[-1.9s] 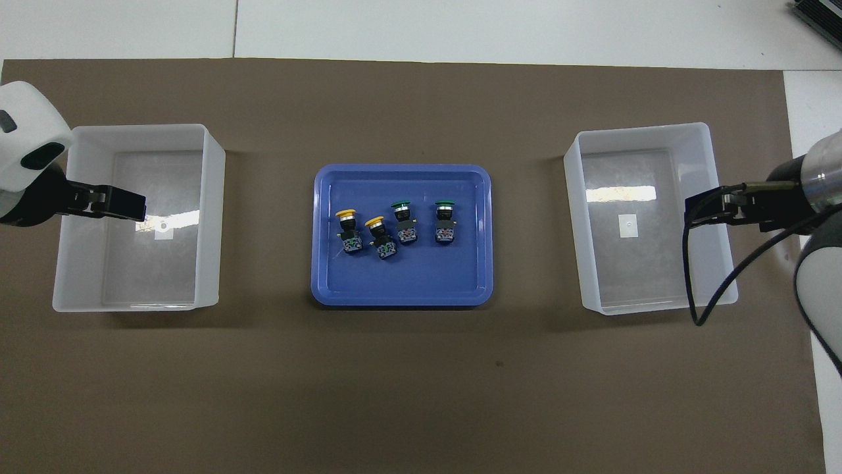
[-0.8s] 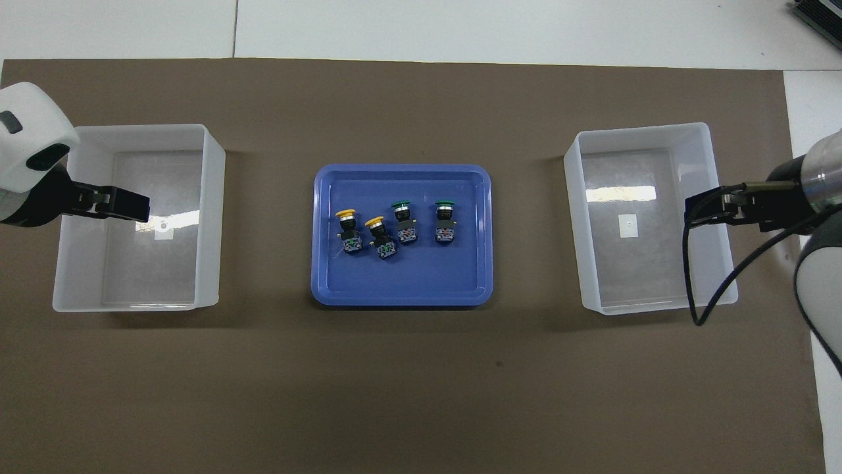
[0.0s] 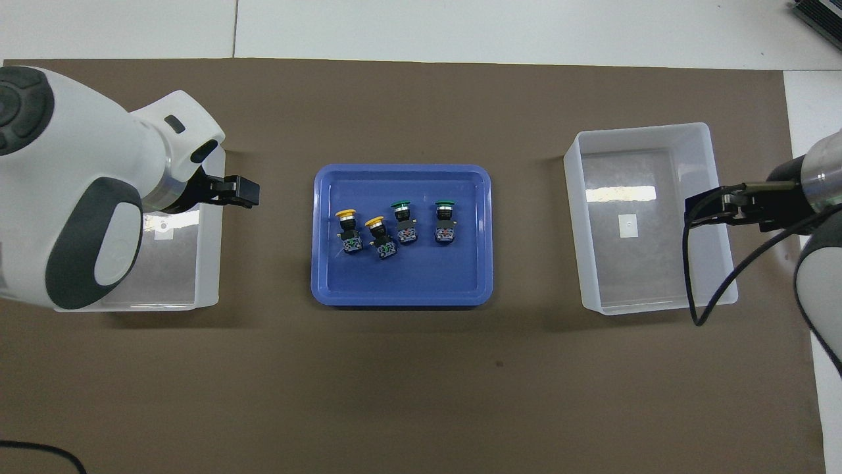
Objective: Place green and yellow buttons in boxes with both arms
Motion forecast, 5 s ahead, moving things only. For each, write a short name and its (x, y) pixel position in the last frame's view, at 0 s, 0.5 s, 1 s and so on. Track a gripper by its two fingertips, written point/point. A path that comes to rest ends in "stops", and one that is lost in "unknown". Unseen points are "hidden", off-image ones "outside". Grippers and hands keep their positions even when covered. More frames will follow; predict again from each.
yellow push button: (349, 230) (349, 230) (349, 230) (349, 230) (349, 230) (349, 230) (349, 230) (348, 230) (347, 229) (319, 206) (283, 180)
robot's left gripper: (244, 200)/(183, 198) (291, 184)/(237, 188) (355, 194)/(307, 202) (367, 202)/(321, 209) (369, 211)/(324, 218) (371, 213)/(329, 220) (362, 215)/(329, 222) (353, 219)/(337, 222) (353, 217)/(337, 220) (349, 198)/(332, 202) (300, 163)/(282, 169)
robot's right gripper: (762, 223)/(691, 220) (762, 223)/(691, 220) (762, 223)/(691, 220) (762, 223)/(691, 220) (765, 220)/(695, 217) (720, 199)/(651, 196) (692, 198)/(625, 195) (663, 196)/(599, 194) (689, 193)/(624, 187) (704, 192)/(640, 184) (704, 192)/(640, 184)

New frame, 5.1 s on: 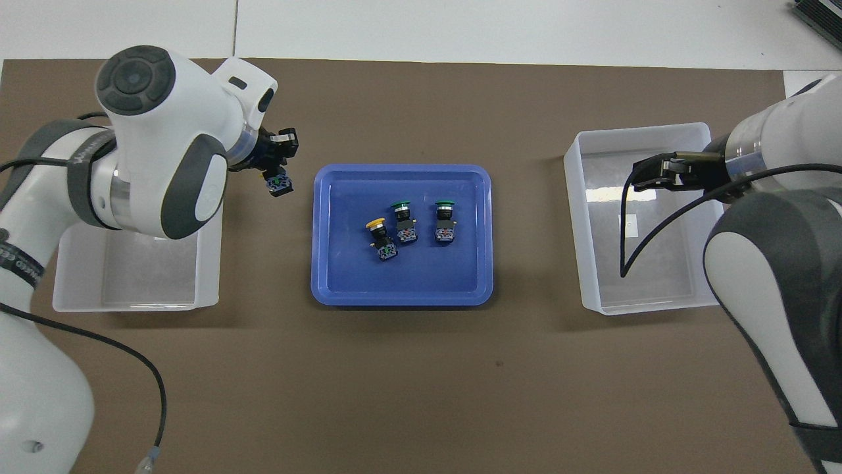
yellow push button: (275, 174) (193, 167) (135, 171) (125, 191) (121, 205) (129, 202) (132, 201) (132, 201) hidden (132, 201) (132, 201)
robot's left gripper: (282, 158)/(263, 163) (201, 148)/(182, 151) (145, 155)/(126, 155) (140, 178)/(122, 177) (129, 195)/(112, 193) (142, 193)/(103, 187) (152, 162)/(107, 155) (220, 150)/(175, 149) (310, 160)/(269, 167) (363, 189)/(327, 199) (376, 197)/(342, 208)
robot's right gripper: (704, 192)/(640, 184) (704, 192)/(640, 184) (704, 192)/(640, 184) (704, 192)/(640, 184) (704, 192)/(640, 184) (704, 192)/(640, 184) (704, 192)/(640, 184) (704, 192)/(640, 184) (704, 192)/(640, 184) (709, 191)/(644, 183) (639, 179)/(578, 177)

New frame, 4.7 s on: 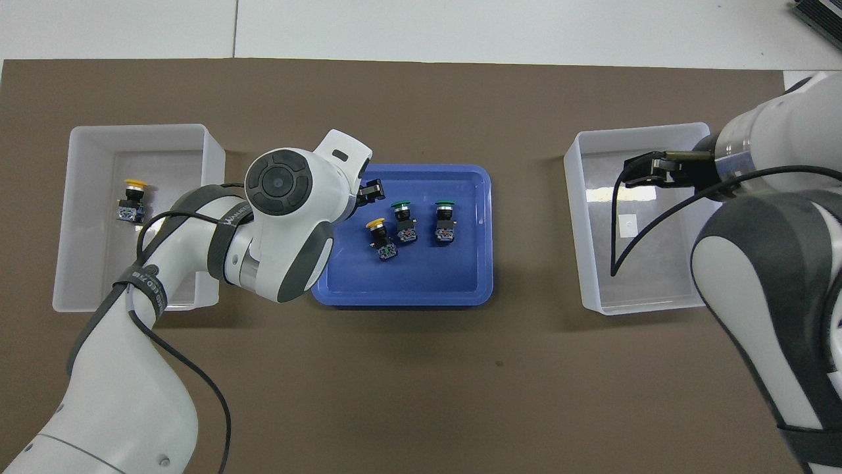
yellow push button: (382, 238) (382, 238) (382, 238) (382, 238) (374, 230) (356, 206) (291, 185) (194, 178) (162, 191) (149, 208) (167, 223)
green push button: (445, 221) (445, 221) (445, 221) (445, 221) (445, 221) (445, 221) (445, 220) (446, 215) (518, 190) (608, 168) (630, 186)
robot's left gripper: (370, 195)/(334, 206) (380, 200)/(347, 212) (391, 213)/(360, 224) (386, 217)/(367, 224) (377, 210)/(359, 217) (364, 181)/(344, 190) (288, 158)/(266, 166) (205, 154)/(182, 158) (156, 166)/(133, 167) (165, 189)/(143, 188) (180, 205)/(159, 205)
robot's right gripper: (694, 187)/(630, 180) (606, 179)/(548, 177) (529, 186)/(477, 185) (494, 205)/(446, 206) (486, 216)/(439, 218) (477, 226)/(432, 228) (466, 228)/(426, 230) (456, 222)/(437, 223) (508, 194)/(487, 195) (628, 177)/(605, 179) (641, 200)/(619, 202)

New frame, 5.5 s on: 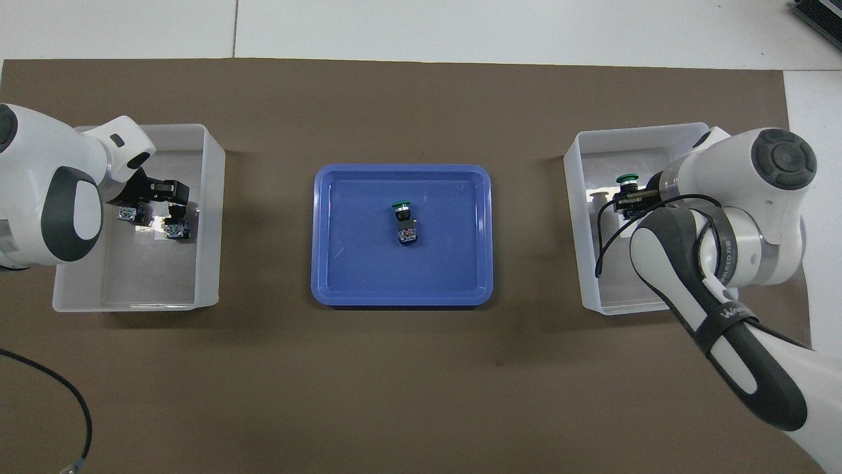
green push button: (405, 222) (405, 222) (405, 222) (405, 222) (405, 222) (405, 222) (405, 222) (414, 217) (442, 200) (536, 176) (634, 164)
robot's left gripper: (182, 197)/(147, 195) (161, 168)/(122, 165) (135, 170)/(91, 165) (106, 182)/(56, 173) (135, 193)/(88, 183) (147, 202)/(103, 192) (73, 205)/(27, 197) (80, 201)/(37, 194) (91, 199)/(32, 192) (107, 195)/(34, 190) (101, 190)/(28, 186)
robot's right gripper: (641, 205)/(621, 207) (632, 209)/(613, 212) (659, 187)/(612, 193) (585, 177)/(533, 177) (480, 183)/(432, 182) (430, 208)/(384, 208) (429, 219)/(384, 228) (425, 223)/(400, 229) (449, 206)/(429, 210) (559, 170)/(535, 173) (647, 174)/(623, 176)

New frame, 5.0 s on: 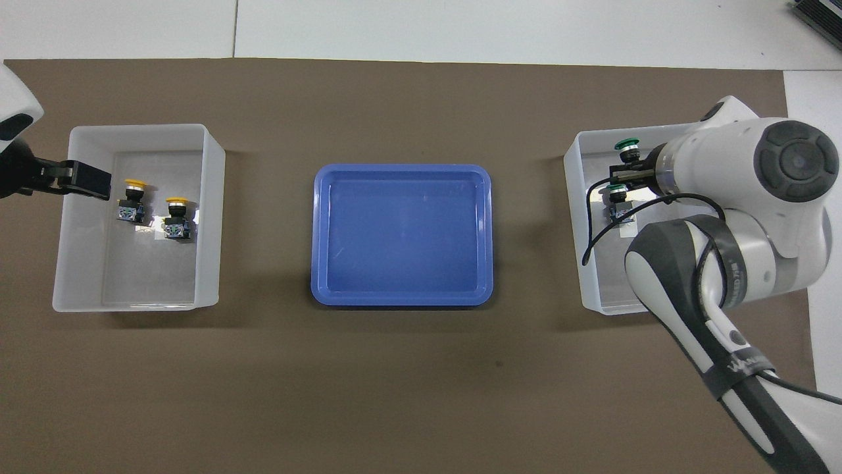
green push button: (633, 162) (652, 185) (642, 178) stops
robot's left gripper: (101, 191)/(28, 187) (114, 190)/(44, 187) (124, 194)/(55, 191) stops
robot's right gripper: (644, 171)/(620, 173) (665, 193)/(643, 195) (651, 185)/(631, 187) (673, 178)/(635, 181) (716, 157)/(662, 161) (736, 180)/(673, 182) (729, 214)/(663, 217) (731, 228)/(663, 232) (731, 227)/(664, 231) (731, 227)/(664, 230) (734, 217)/(666, 221)

